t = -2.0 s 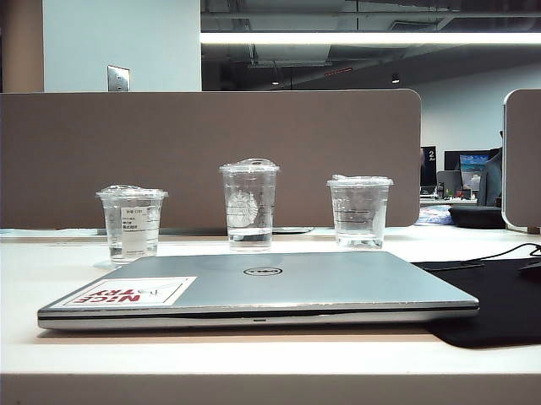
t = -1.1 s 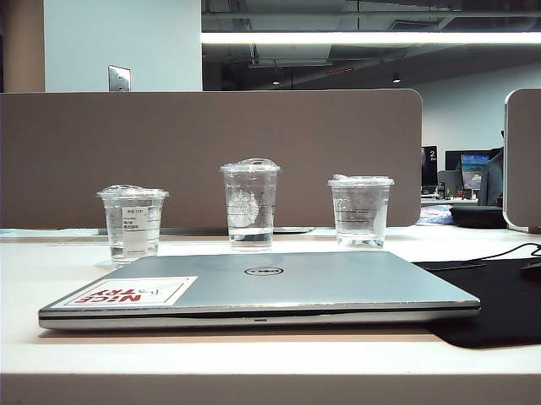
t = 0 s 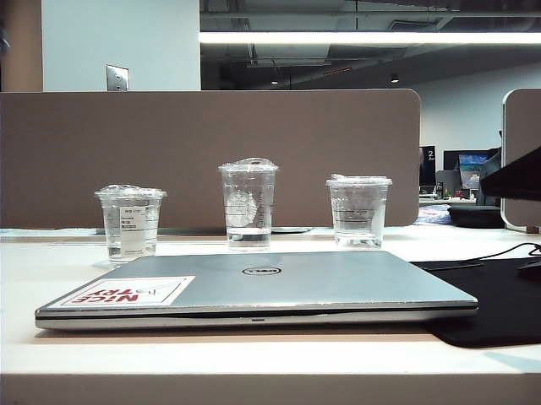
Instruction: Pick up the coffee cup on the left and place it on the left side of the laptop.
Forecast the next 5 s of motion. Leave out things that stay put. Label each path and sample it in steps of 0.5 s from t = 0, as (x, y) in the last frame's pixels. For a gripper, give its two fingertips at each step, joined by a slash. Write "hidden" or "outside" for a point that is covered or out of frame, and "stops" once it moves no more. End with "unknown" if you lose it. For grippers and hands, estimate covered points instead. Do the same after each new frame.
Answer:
clear plastic coffee cup with white label: (132, 224) (132, 224) (132, 224) (132, 224) (132, 224) (132, 224) (132, 224) (132, 224) (136, 224) (131, 224) (110, 224)
robot's left gripper: outside (68, 193)/(72, 194) (71, 234)/(74, 234) (89, 264)/(92, 264) (73, 261)/(107, 268) (97, 260)/(130, 267) (117, 258)/(149, 265) (124, 257)/(155, 265) (132, 257)/(161, 263) (139, 259)/(153, 262) (122, 253)/(137, 254)
robot's right gripper: (504, 182)/(504, 182) (510, 153)/(510, 153) (516, 122)/(516, 122) (512, 141)/(512, 141) (510, 151)/(510, 151) stops

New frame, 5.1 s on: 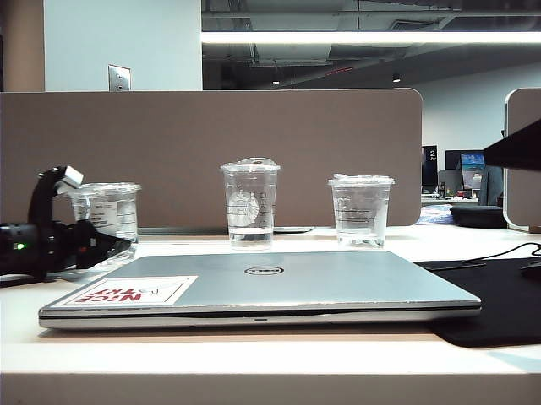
clear plastic coffee cup with white label: (105, 224) (82, 224) (58, 216) (55, 234) (74, 236) stops
robot's left gripper: (114, 253)/(128, 254) (92, 255)/(108, 256) (65, 257)/(84, 258) (59, 277)/(78, 277) (82, 277)/(102, 280) (76, 281)/(96, 285) (69, 288)/(100, 293) (43, 289)/(83, 295) (28, 298)/(72, 303) (6, 261)/(41, 255) (22, 175)/(26, 173)
robot's right gripper: (510, 151)/(510, 151) (510, 150)/(510, 150) (513, 136)/(513, 136) (513, 134)/(513, 134) (513, 134)/(513, 134) (513, 134)/(513, 134) (513, 134)/(513, 134) (511, 134)/(511, 134) (506, 132)/(506, 132) (501, 131)/(501, 131) (506, 112)/(506, 112)

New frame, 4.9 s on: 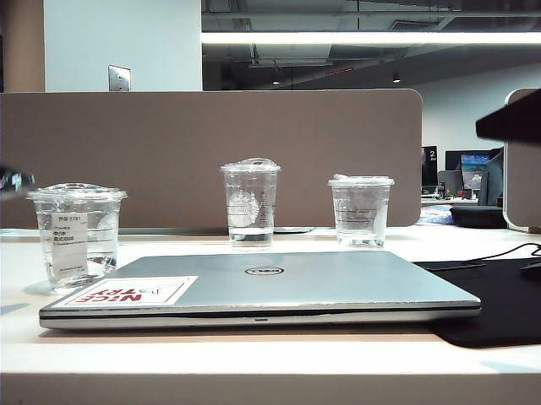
robot's left gripper: (24, 189)/(27, 187) outside outside outside outside outside outside outside outside outside outside
robot's right gripper: (504, 120)/(504, 120) (507, 108)/(507, 108) outside outside outside outside outside stops

